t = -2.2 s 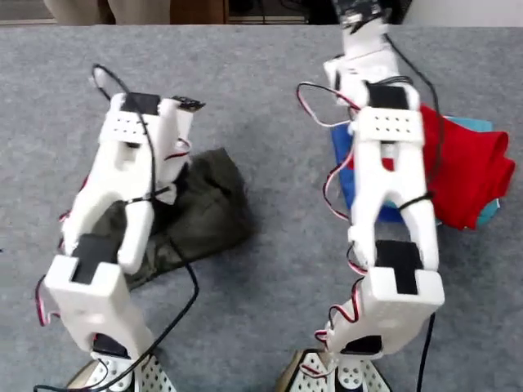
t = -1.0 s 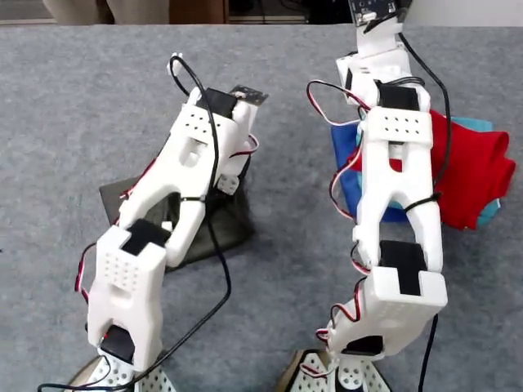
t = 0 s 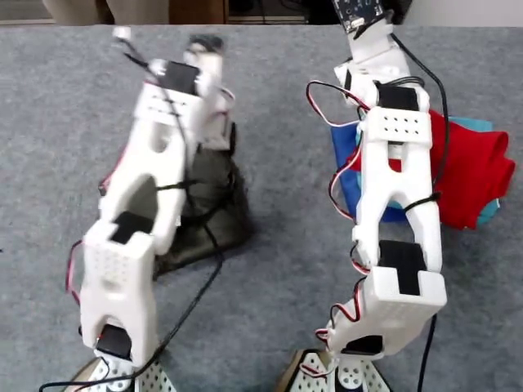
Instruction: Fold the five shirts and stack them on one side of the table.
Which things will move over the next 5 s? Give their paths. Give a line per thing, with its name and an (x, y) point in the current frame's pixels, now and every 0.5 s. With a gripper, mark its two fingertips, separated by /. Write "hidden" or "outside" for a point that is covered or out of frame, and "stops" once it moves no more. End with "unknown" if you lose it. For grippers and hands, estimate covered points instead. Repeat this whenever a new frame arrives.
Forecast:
left gripper: (221, 158)/(210, 157) outside outside outside outside outside outside outside outside (98, 199)/(88, 202) (107, 210)/(98, 213)
right gripper: (367, 102)/(378, 99) (266, 123)/(275, 117) (169, 172)/(175, 162) (146, 204)/(151, 194) (166, 210)/(171, 201) (192, 211)/(199, 203) (214, 213)/(221, 205) (217, 219)/(225, 211) (220, 224)/(228, 217) (222, 229)/(230, 221) (224, 228)/(232, 221)

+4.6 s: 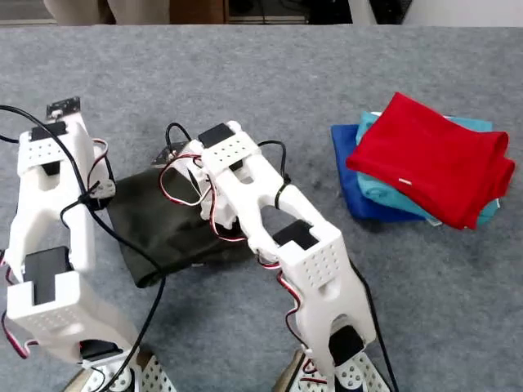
left gripper: (101, 202)/(91, 204) (109, 212)/(100, 216) (78, 184)/(69, 188) (102, 187)/(92, 191) (94, 178)/(85, 181) (80, 165)/(70, 168) outside (16, 233)/(7, 239) stops
right gripper: (222, 229)/(230, 221) (225, 228)/(233, 220) (222, 197)/(230, 189) (235, 218)/(243, 210) (245, 217)/(253, 209) (255, 211)/(263, 203) (253, 238)/(266, 224) (226, 227)/(255, 221) (217, 224)/(242, 220) (212, 221)/(229, 218) (208, 219)/(217, 217)

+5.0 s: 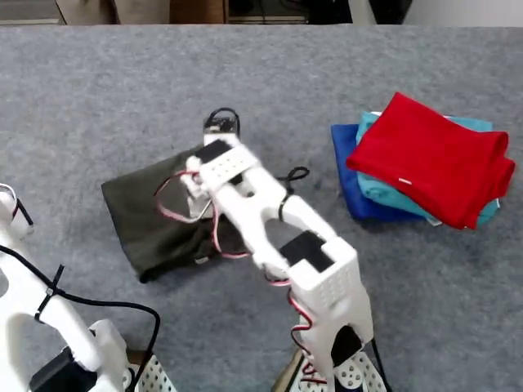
dark olive green shirt: (177, 209) (277, 169) (377, 129) (403, 130) (430, 131) (436, 140) (436, 151) (436, 155) stops
left gripper: (19, 235)/(10, 242) (19, 235)/(10, 242) (19, 235)/(10, 242) (19, 235)/(10, 242) (19, 235)/(10, 242) (27, 240)/(17, 246) (36, 246)/(27, 252) (69, 255)/(58, 260) (116, 266)/(105, 268) (143, 275)/(132, 274) (141, 276)/(131, 275)
right gripper: (208, 219)/(217, 217) (306, 168)/(315, 169) (404, 118)/(413, 120) (438, 127)/(447, 130) (471, 135)/(480, 139) (463, 147)/(478, 152) (445, 160)/(466, 165) (407, 197)/(426, 200) (356, 249)/(367, 250) (354, 275)/(364, 274) (353, 276)/(364, 275)

